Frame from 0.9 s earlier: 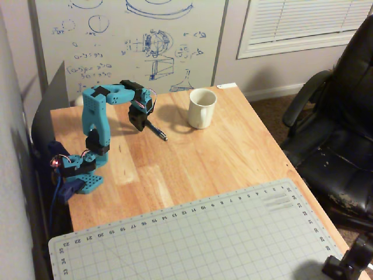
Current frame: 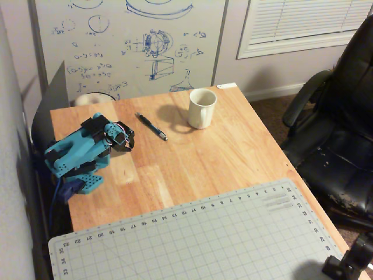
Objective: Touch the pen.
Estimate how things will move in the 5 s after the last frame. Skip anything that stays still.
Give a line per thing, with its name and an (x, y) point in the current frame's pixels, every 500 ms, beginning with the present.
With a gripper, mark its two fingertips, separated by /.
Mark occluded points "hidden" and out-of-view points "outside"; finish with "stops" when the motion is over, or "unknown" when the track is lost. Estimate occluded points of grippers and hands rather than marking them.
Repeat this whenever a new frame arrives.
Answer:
dark blue pen: (152, 127) (152, 127) (152, 127) (152, 127) (152, 127) (152, 127) (152, 127) (149, 129) (146, 131) stops
black robot gripper: (130, 150)/(132, 147) (138, 141)/(139, 138) (151, 127)/(153, 125) (157, 118)/(159, 115) (155, 117)/(158, 114) (154, 119)/(156, 116) (152, 123)/(155, 121) (151, 127)/(153, 124) (151, 127)/(153, 124) (145, 128)/(147, 125) (144, 128)/(146, 125)

